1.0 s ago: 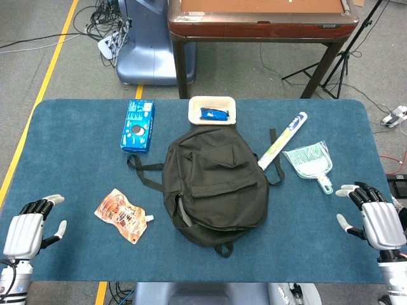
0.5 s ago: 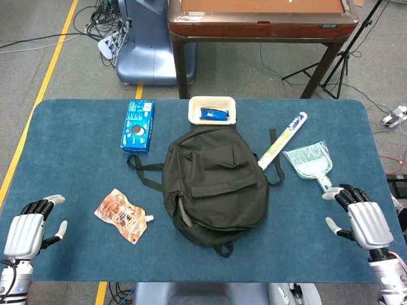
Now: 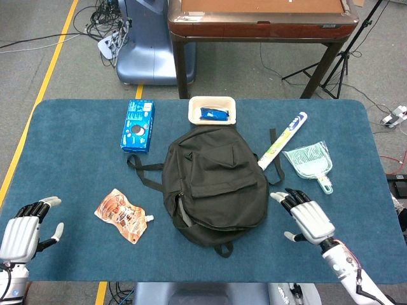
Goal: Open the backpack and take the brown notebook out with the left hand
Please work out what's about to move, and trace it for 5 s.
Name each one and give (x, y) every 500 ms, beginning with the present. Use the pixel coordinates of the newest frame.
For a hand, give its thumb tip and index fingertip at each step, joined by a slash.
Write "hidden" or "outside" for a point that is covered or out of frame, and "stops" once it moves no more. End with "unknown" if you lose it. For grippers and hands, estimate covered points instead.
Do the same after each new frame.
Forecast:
left robot hand: (62, 224)/(60, 201) (55, 225)/(54, 203) (53, 224)/(52, 201) (55, 222)/(54, 199) (71, 215)/(72, 193) (110, 209)/(116, 192) (161, 220)/(168, 211) (188, 222)/(196, 213) (196, 217)/(208, 206) (203, 216)/(227, 200) (205, 210)/(228, 195)
right robot hand: (285, 233)/(271, 194) (249, 234)/(232, 198) (239, 224)/(225, 189) (232, 214)/(223, 191) (227, 204)/(224, 196) (230, 187)/(232, 178) (228, 174)/(233, 164) (223, 167)/(227, 158) (221, 167)/(225, 159) (220, 170)/(225, 162) (223, 177)/(226, 168)

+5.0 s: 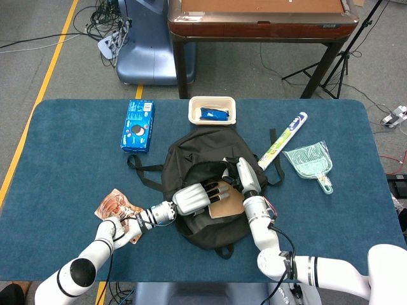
brown spiral notebook: (227, 199) (228, 198) (229, 196) (229, 195) (230, 192) (229, 193) (223, 197) (201, 193) (168, 181) (161, 175) (191, 182)
left robot hand: (205, 210)/(228, 195) (208, 205)/(228, 189) (211, 203)/(228, 187) (212, 201)/(226, 186) (215, 197)/(224, 186) (217, 196)/(224, 188) (214, 195)/(219, 186) (187, 179)/(191, 170) (157, 161)/(162, 154) (153, 153)/(160, 148) (184, 161)/(189, 154)
right robot hand: (223, 177)/(226, 168) (226, 175)/(230, 166) (224, 176)/(227, 168) (224, 175)/(228, 167) (225, 172)/(229, 164) (228, 166)/(233, 158) (234, 160)/(239, 152) (235, 171)/(238, 159) (229, 195)/(223, 165) (240, 215)/(231, 171) (263, 200)/(264, 152)

